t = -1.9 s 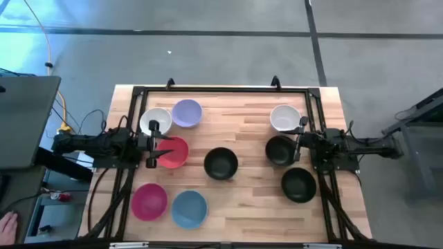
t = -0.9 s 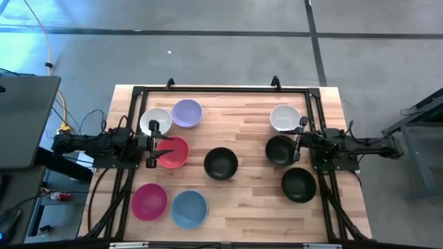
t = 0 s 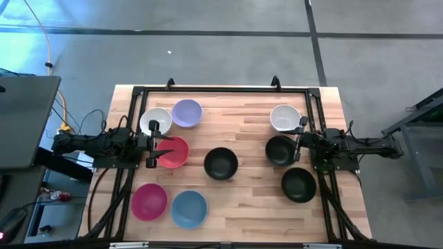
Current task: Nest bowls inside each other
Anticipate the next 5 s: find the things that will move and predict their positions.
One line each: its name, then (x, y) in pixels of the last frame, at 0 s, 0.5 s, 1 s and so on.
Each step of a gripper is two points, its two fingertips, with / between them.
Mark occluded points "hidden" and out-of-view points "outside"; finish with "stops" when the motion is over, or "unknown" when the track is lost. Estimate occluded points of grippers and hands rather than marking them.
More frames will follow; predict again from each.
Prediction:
robot's right gripper: (277, 136)/(278, 132) (277, 136)/(278, 132) (277, 142)/(277, 138) (277, 143)/(277, 139) (277, 143)/(277, 140) (277, 143)/(277, 140) (277, 138)/(277, 135) (286, 125)/(287, 121) (298, 129)/(298, 124) (292, 118)/(293, 114) (288, 120)/(289, 116)

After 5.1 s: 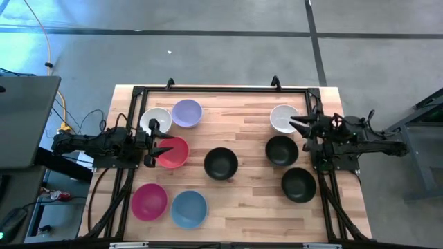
robot's right gripper: (287, 122)/(289, 118) (299, 107)/(301, 105) (304, 106)/(307, 103) (298, 101)/(299, 96) (288, 97)/(289, 93) (289, 99)/(290, 97) (291, 102)/(293, 100) (288, 105)/(289, 103) stops

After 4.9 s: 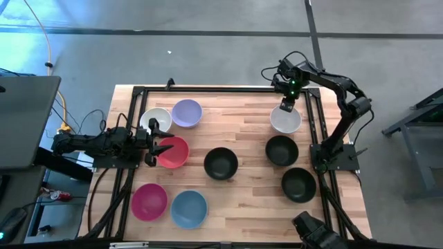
white bowl: (285, 119) (285, 120) (281, 119) (271, 113) (254, 118) (237, 133) (226, 148) (222, 157) (220, 160) stops
robot's right gripper: (286, 107)/(287, 104) (286, 108)/(287, 107) (287, 108)/(287, 108) (281, 104)/(281, 104) (264, 106)/(264, 106) (246, 124)/(246, 124) (230, 140)/(230, 140) (228, 145)/(228, 145) (225, 145)/(225, 145) (226, 148)/(226, 148) (225, 152)/(226, 147)

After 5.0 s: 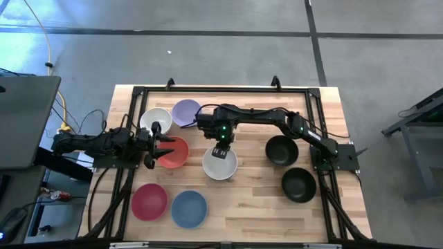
robot's left gripper: (176, 141)/(174, 150) (177, 142)/(176, 150) (172, 121)/(175, 128) (171, 101)/(176, 108) (173, 89)/(176, 96) (170, 93)/(174, 99) (175, 97)/(179, 102) (179, 99)/(182, 105) (178, 100)/(181, 105) stops
robot's right gripper: (225, 152)/(226, 147) (225, 143)/(226, 137) (222, 107)/(222, 99) (228, 97)/(230, 89) (234, 113)/(233, 105) stops

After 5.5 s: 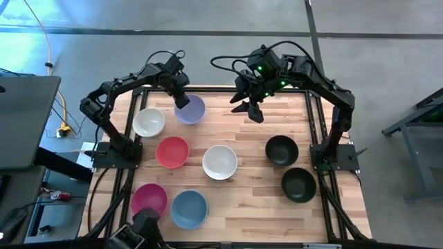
lavender bowl: (190, 109) (198, 117) (207, 124) (212, 137) (217, 149) (222, 161) stops
robot's left gripper: (184, 97)/(184, 97) (197, 99)/(197, 100) (206, 110)/(206, 110) (218, 129)/(218, 129) (223, 140)/(223, 140) (225, 145)/(225, 145) (225, 144)/(224, 147) (219, 129)/(217, 138) (192, 106)/(193, 115) (184, 95)/(185, 106) (182, 90)/(183, 100)
robot's right gripper: (232, 112)/(231, 104) (240, 105)/(239, 97) (264, 79)/(266, 70) (268, 83)/(270, 75) (263, 88)/(265, 80) (262, 89)/(264, 81) (261, 89)/(263, 81) (263, 91)/(265, 83) (265, 105)/(268, 98) (277, 126)/(280, 120) (286, 134)/(289, 130)

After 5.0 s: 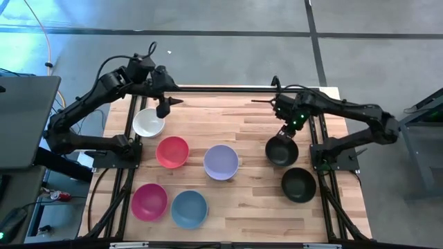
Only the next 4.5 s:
black bowl: (282, 151) (282, 151) (282, 151) (281, 151) (280, 151) (278, 150) (275, 147) (272, 145) (260, 136) (242, 138)
robot's right gripper: (286, 134)/(289, 130) (290, 141)/(294, 138) (289, 141)/(294, 138) (289, 140)/(294, 137) (289, 141)/(292, 139) (288, 144)/(291, 142) (289, 142)/(289, 142) (283, 136)/(283, 136) (275, 127)/(275, 127) (249, 132)/(249, 132)

